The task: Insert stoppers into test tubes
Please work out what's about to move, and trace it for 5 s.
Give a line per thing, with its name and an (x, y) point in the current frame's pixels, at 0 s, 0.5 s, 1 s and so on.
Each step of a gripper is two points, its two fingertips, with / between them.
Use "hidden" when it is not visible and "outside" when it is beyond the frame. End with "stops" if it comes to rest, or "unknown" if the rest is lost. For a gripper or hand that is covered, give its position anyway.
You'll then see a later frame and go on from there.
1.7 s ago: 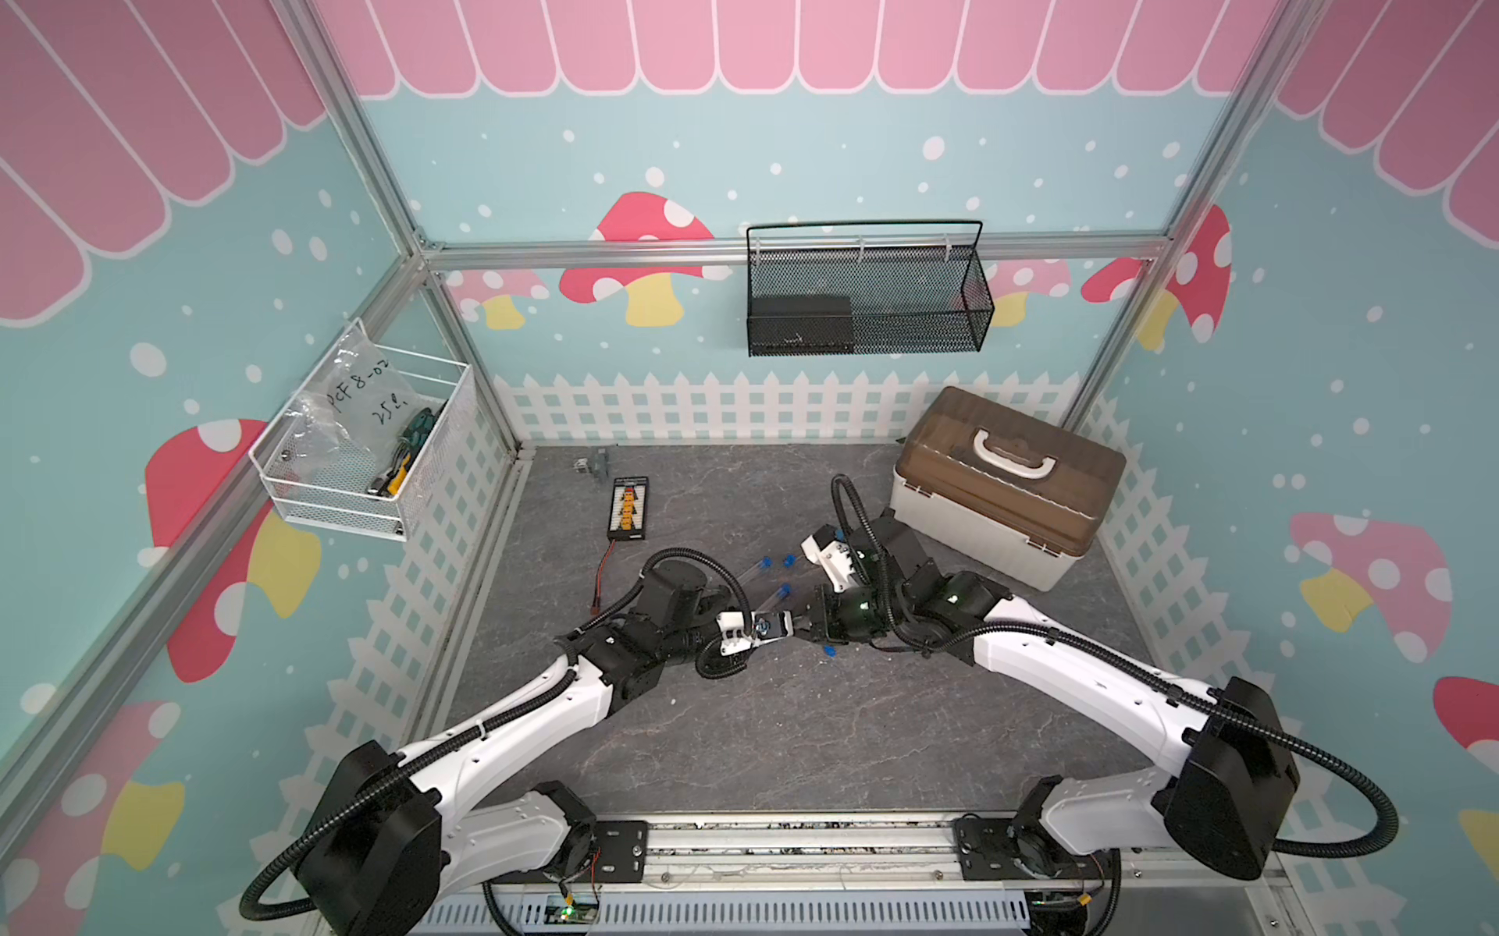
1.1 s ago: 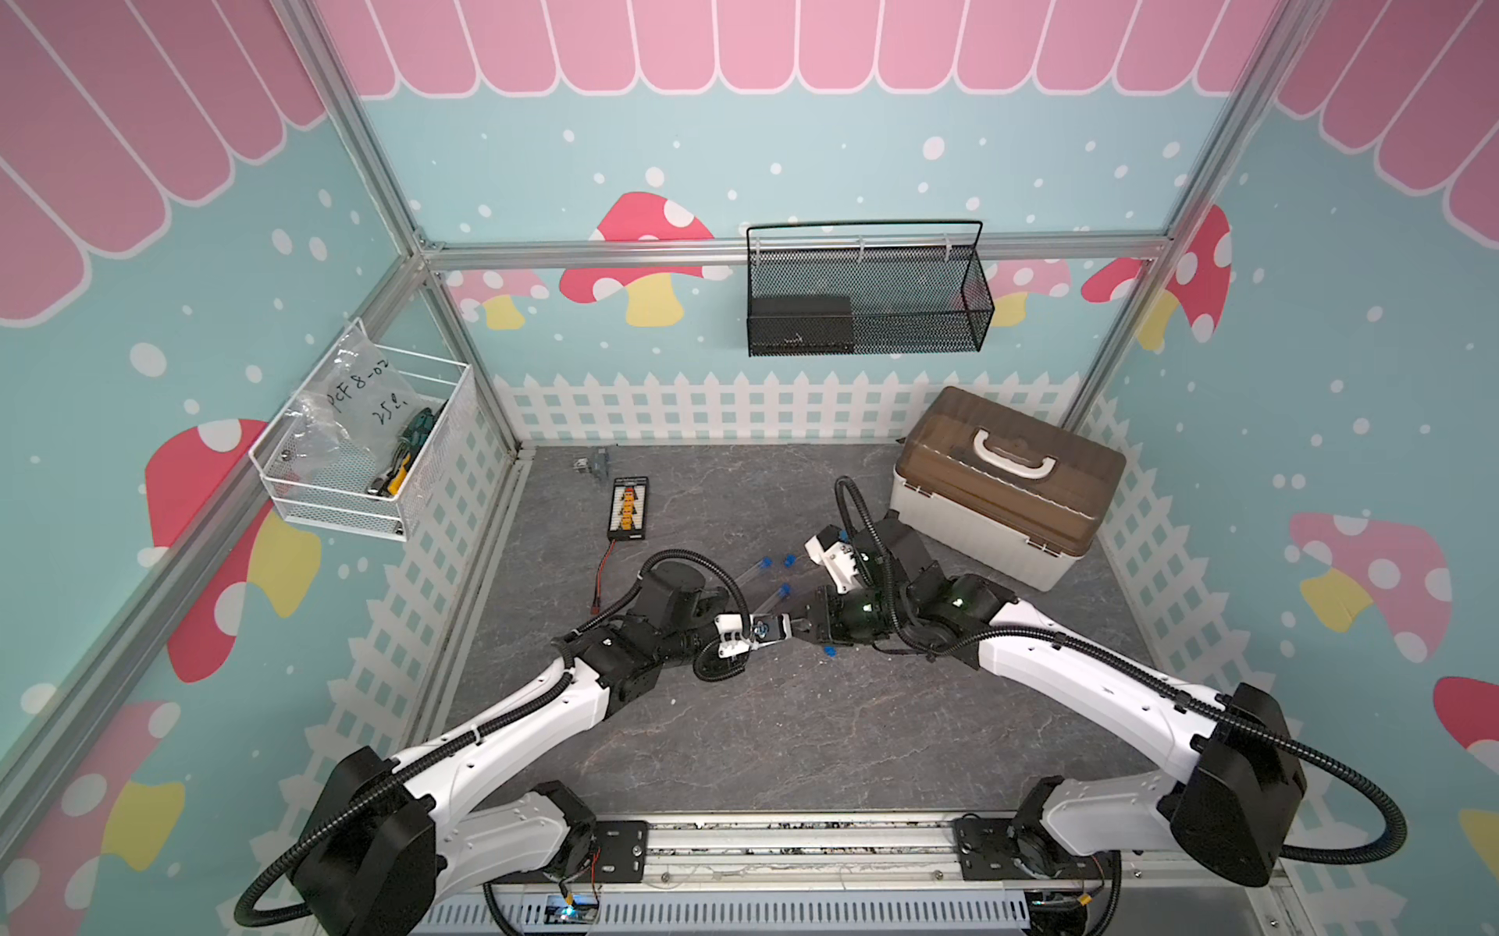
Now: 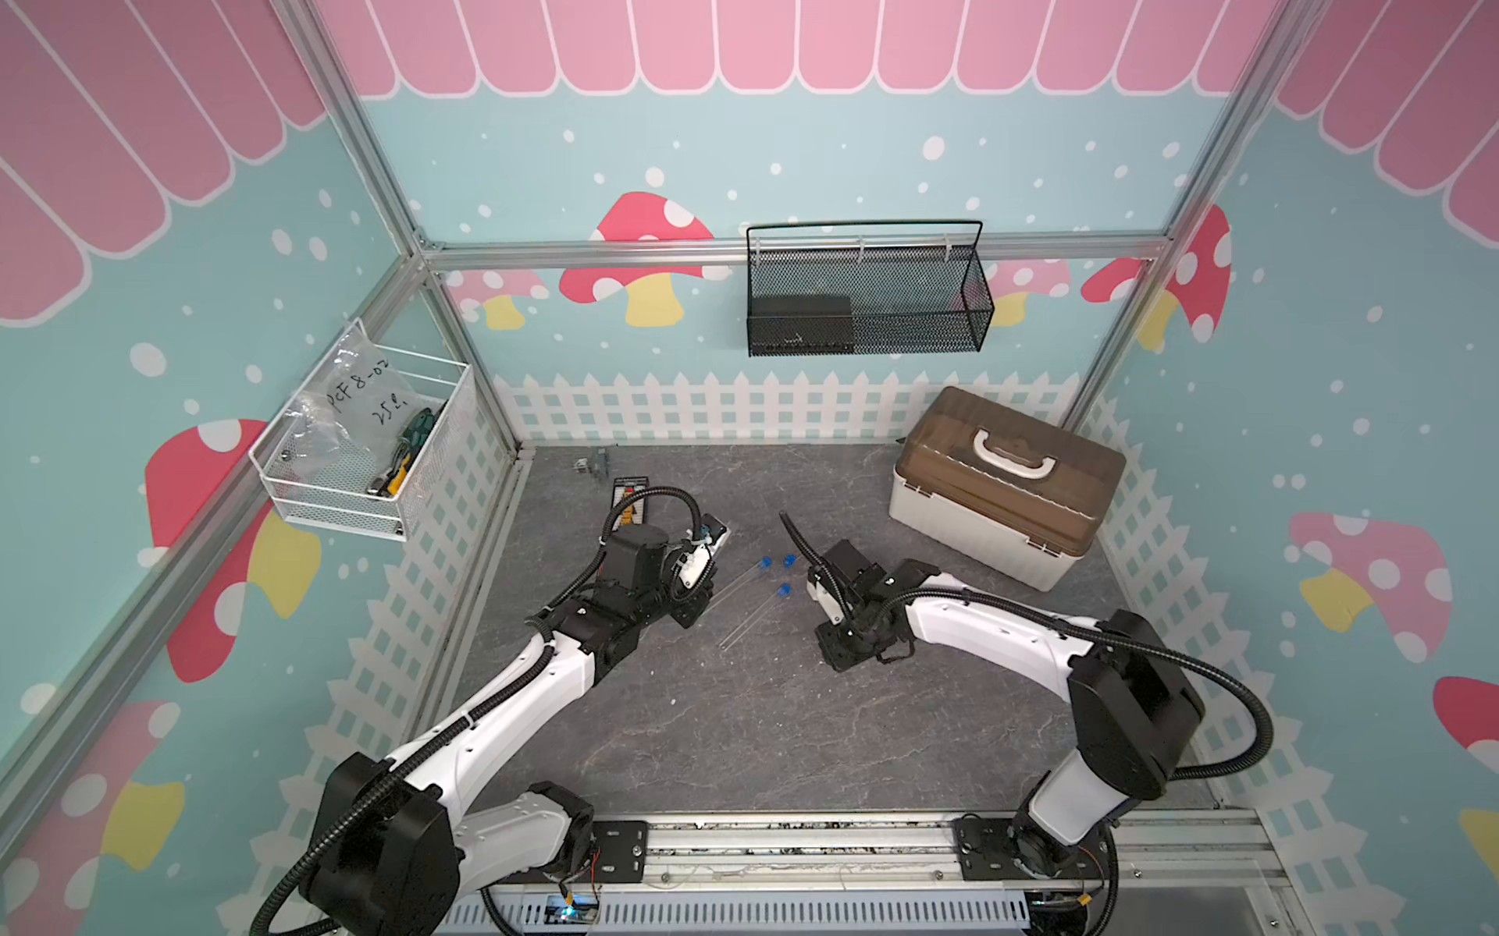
robot's right gripper: (827, 658)/(845, 649) (820, 651)/(836, 642) (823, 651)/(832, 645) (829, 649)/(835, 648) (838, 648)/(843, 651) (829, 647)/(832, 651) (827, 654)/(830, 657) (822, 648)/(833, 660) (835, 614)/(850, 626) (861, 578)/(877, 564) (839, 651)/(832, 629)

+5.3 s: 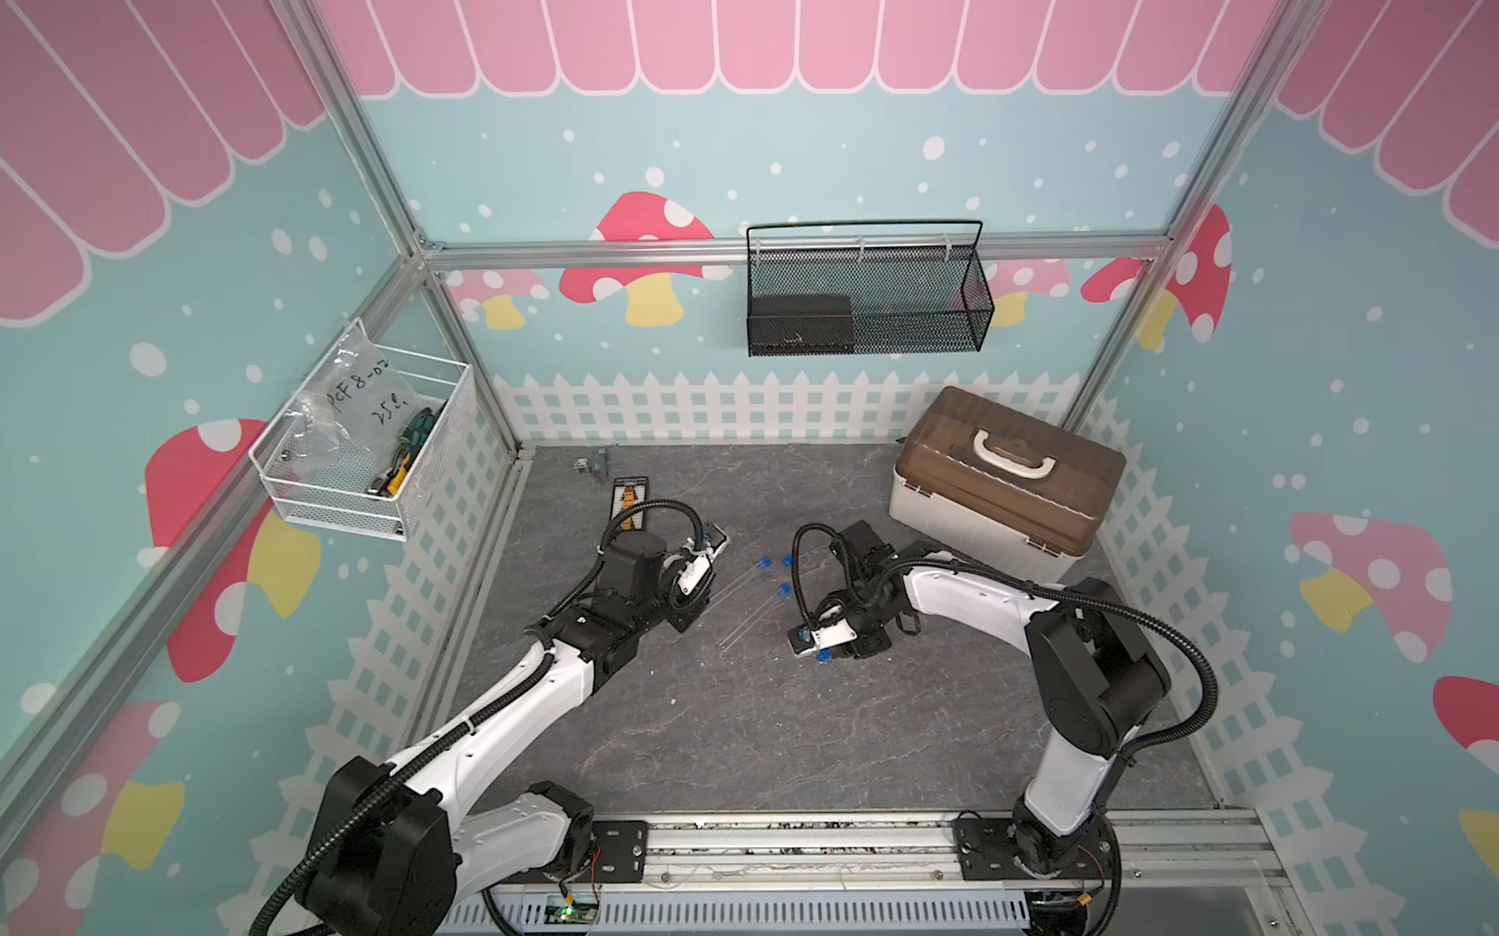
clear test tube: (703, 571) (703, 571) (703, 571) (703, 571) (703, 571) (705, 577) (735, 601) (764, 632) stops
robot's left gripper: (701, 565)/(707, 572) (702, 566)/(708, 572) (702, 567)/(708, 573) (702, 567)/(708, 573) (702, 567)/(709, 573) (700, 570)/(706, 577) (731, 592)/(735, 601) (763, 623)/(763, 632) stops

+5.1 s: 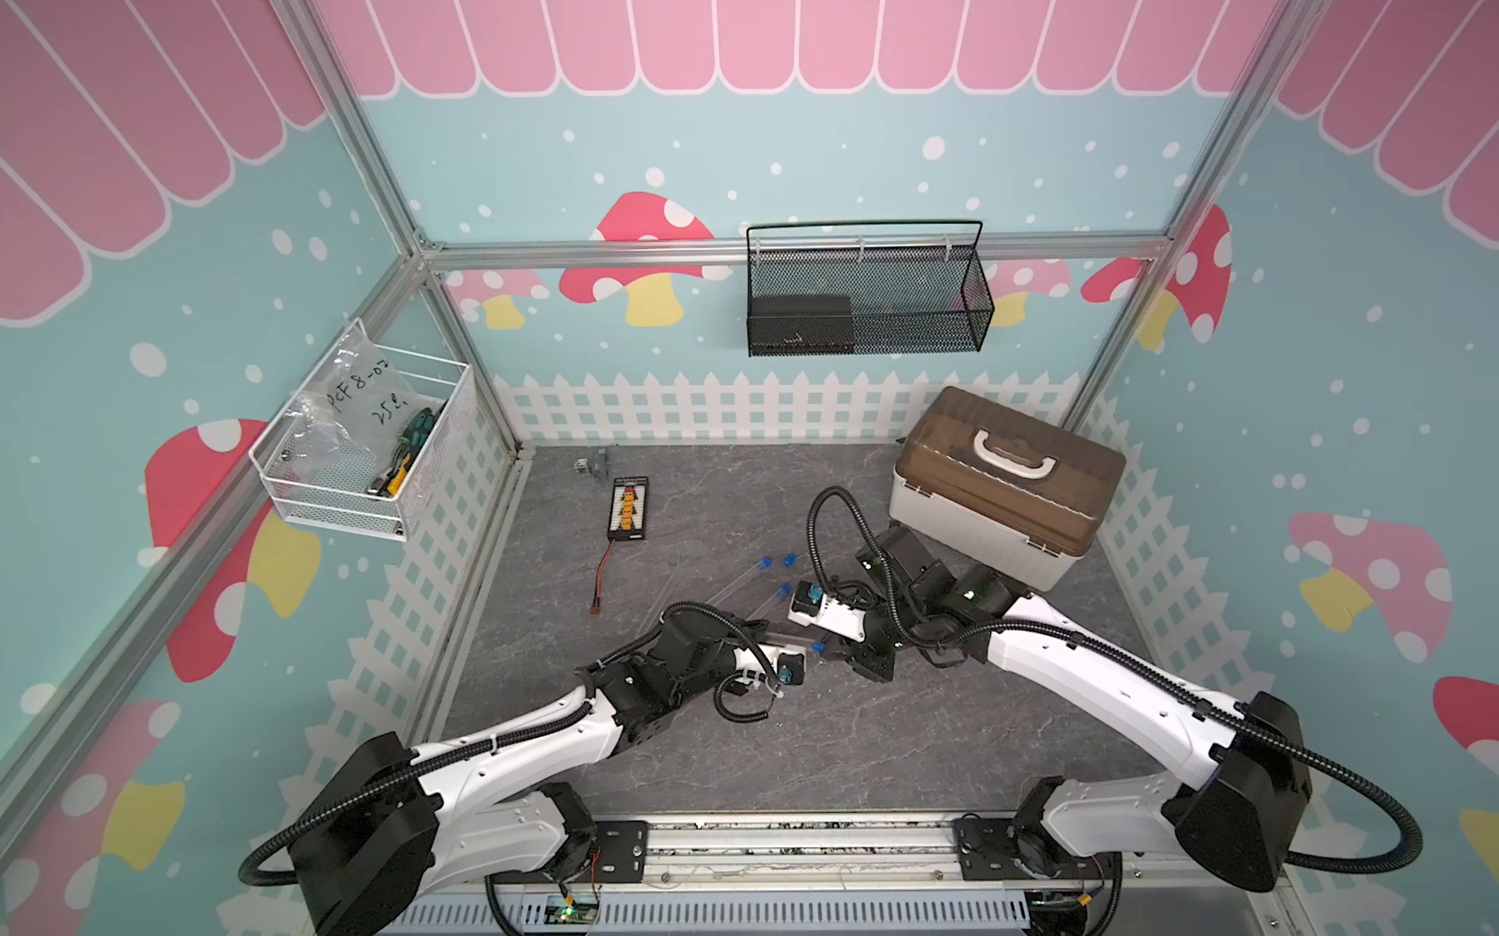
clear test tube: (771, 641) (769, 645) (768, 648) (766, 648) (766, 655) (766, 658) (781, 658) (796, 659) (810, 660) (820, 652) hidden
blue stopper: (817, 651) (815, 654) (813, 658) (803, 658) hidden hidden hidden hidden (850, 658) (852, 626) hidden
robot's left gripper: (767, 624)/(767, 633) (763, 626)/(762, 634) (760, 628)/(760, 636) (758, 632)/(758, 640) (758, 647)/(758, 655) (764, 659)/(764, 669) (769, 665)/(769, 675) (802, 672)/(802, 682) (801, 657)/(803, 667) (821, 655)/(826, 664) (824, 642)/(831, 648)
robot's right gripper: (824, 654)/(825, 649) (822, 658)/(823, 654) (819, 661)/(820, 657) (811, 661)/(813, 658) (811, 669)/(812, 665) (814, 671)/(815, 667) (818, 680)/(819, 676) (771, 628)/(776, 606) (861, 586)/(883, 572) (900, 597)/(923, 596) (909, 605)/(933, 605)

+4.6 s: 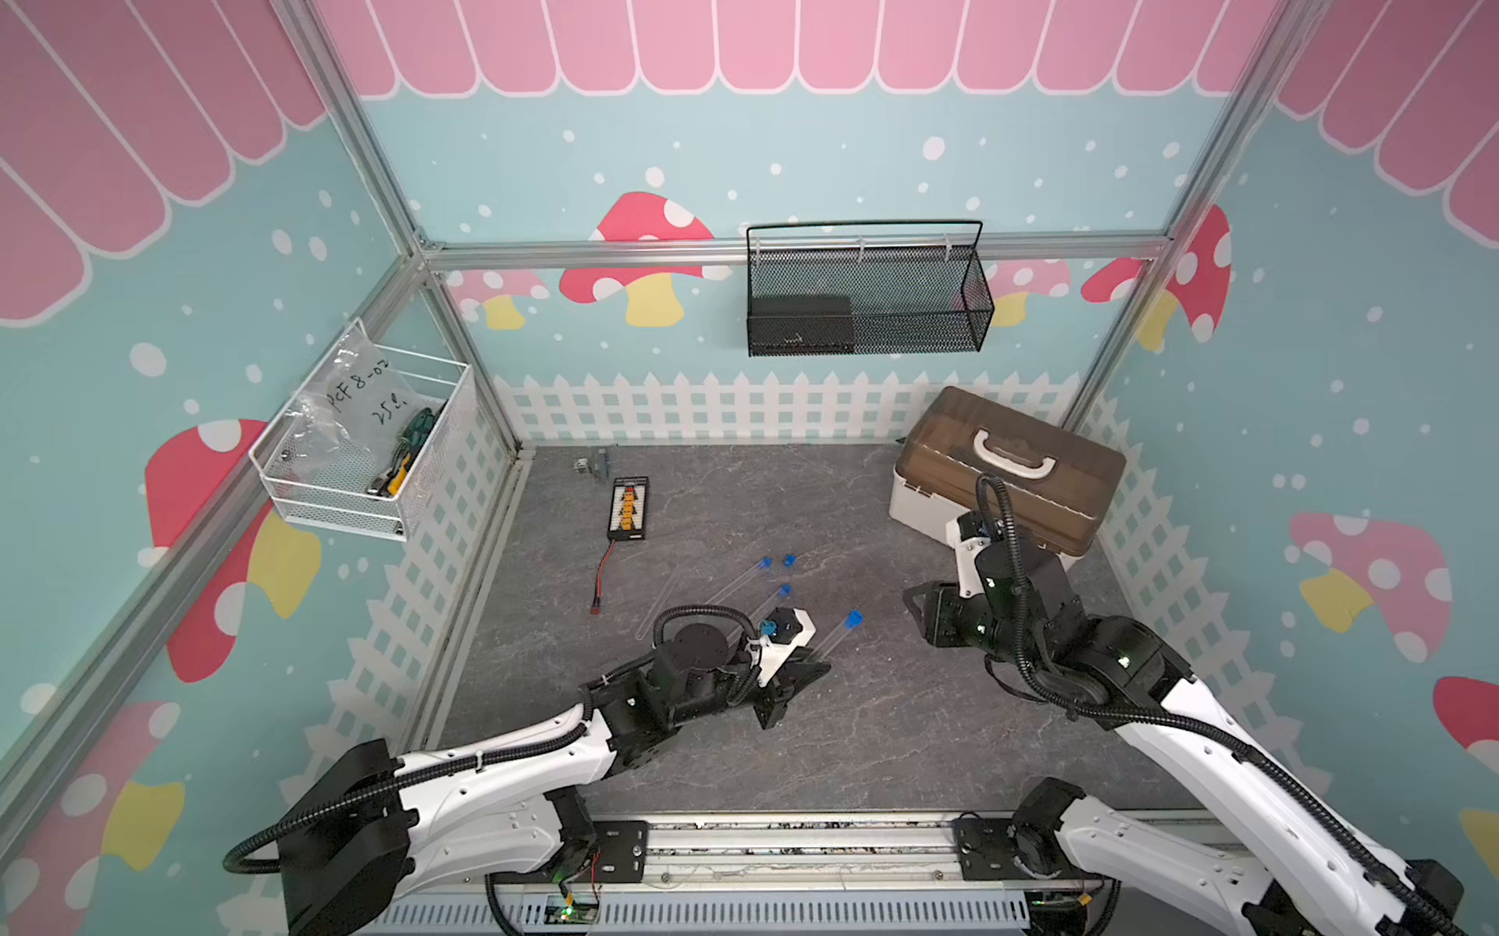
clear test tube: (822, 651) hidden hidden hidden hidden hidden (782, 648) stops
blue stopper: (852, 620) hidden hidden hidden hidden hidden (813, 618) stops
robot's left gripper: (823, 657)/(827, 666) (815, 647)/(822, 653) (782, 647)/(789, 653) (774, 645)/(780, 651) (772, 643)/(782, 652) (773, 641)/(789, 655) (759, 580)/(779, 594) (653, 572)/(683, 581) (647, 588)/(676, 594) (649, 603)/(666, 607) (653, 605)/(661, 608)
robot's right gripper: (905, 594)/(929, 595) (910, 611)/(933, 611) (913, 621)/(937, 621) (907, 629)/(930, 628) (901, 635)/(924, 633) (902, 635)/(925, 634) (903, 639)/(926, 638) stops

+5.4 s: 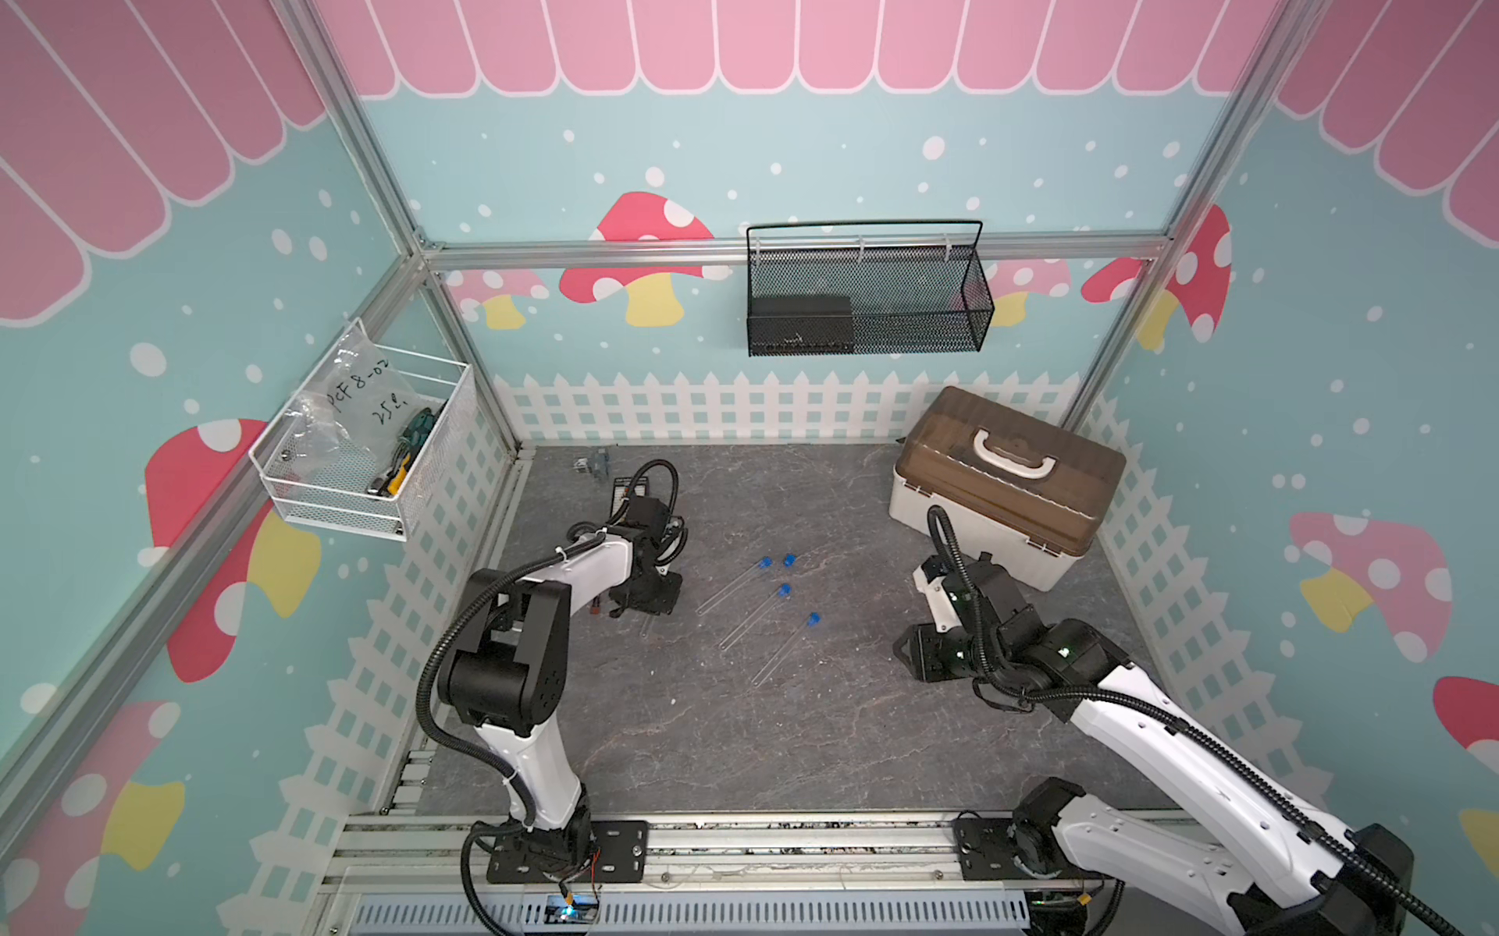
clear test tube: hidden (721, 585) (748, 605) (770, 619) (775, 620) (775, 620) (775, 620) (775, 622) (775, 622) (775, 622) (779, 597)
robot's left gripper: (654, 602)/(661, 604) (698, 570)/(705, 574) (762, 608)/(766, 617) (783, 633)/(785, 643) (785, 637)/(788, 646) (785, 636)/(787, 645) (785, 637)/(787, 646) (782, 630)/(787, 653) (782, 631)/(787, 650) (784, 636)/(786, 646) (775, 612)/(779, 621)
robot's right gripper: (895, 648)/(918, 646) (885, 649)/(907, 646) (844, 621)/(862, 619) (817, 615)/(837, 615) (805, 624)/(819, 625) (806, 632)/(818, 632) (808, 634)/(815, 634) (808, 636)/(813, 636) (803, 635)/(808, 635) (799, 634)/(810, 634) (824, 567)/(842, 563)

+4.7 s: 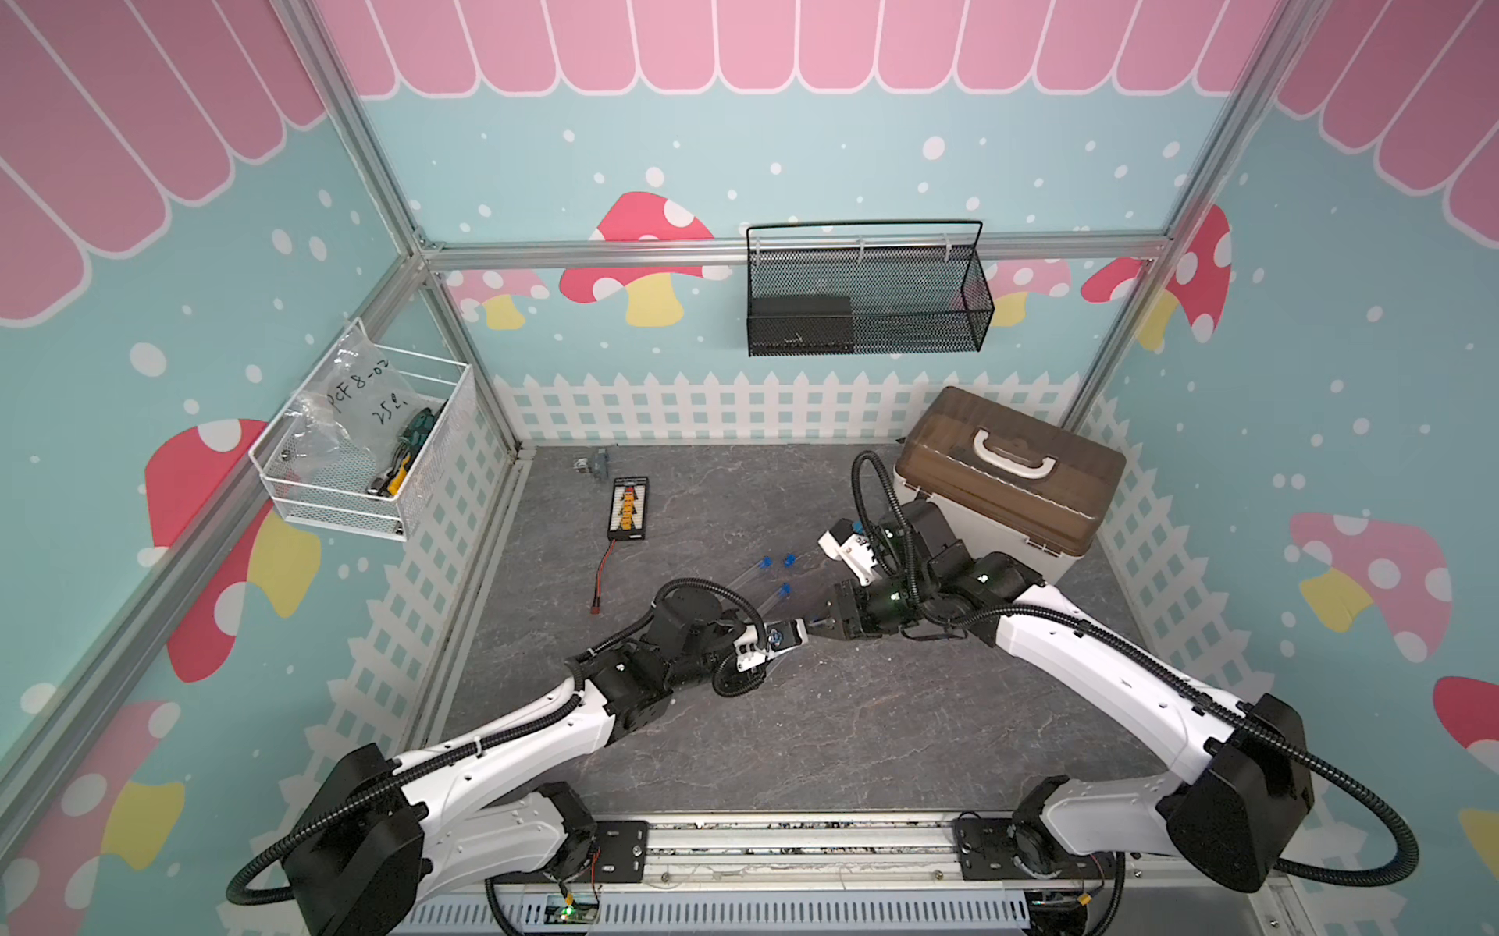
clear test tube: (775, 622) (769, 579) (695, 539) (688, 531) stops
blue stopper: (789, 559) (789, 559) (789, 559) (789, 559) (789, 559) hidden hidden hidden hidden (803, 566) (824, 576)
robot's left gripper: (782, 634)/(785, 644) (752, 587)/(758, 594) (691, 560)/(699, 563) (685, 548)/(693, 550) stops
robot's right gripper: (800, 625)/(815, 626) (833, 535)/(852, 527) (821, 569)/(823, 545) (798, 561)/(793, 542) (790, 569)/(784, 552) (791, 571)/(786, 556) (799, 570)/(795, 559) (798, 570)/(795, 563) (795, 570)/(794, 565) (802, 573)/(801, 567) (829, 577)/(829, 571)

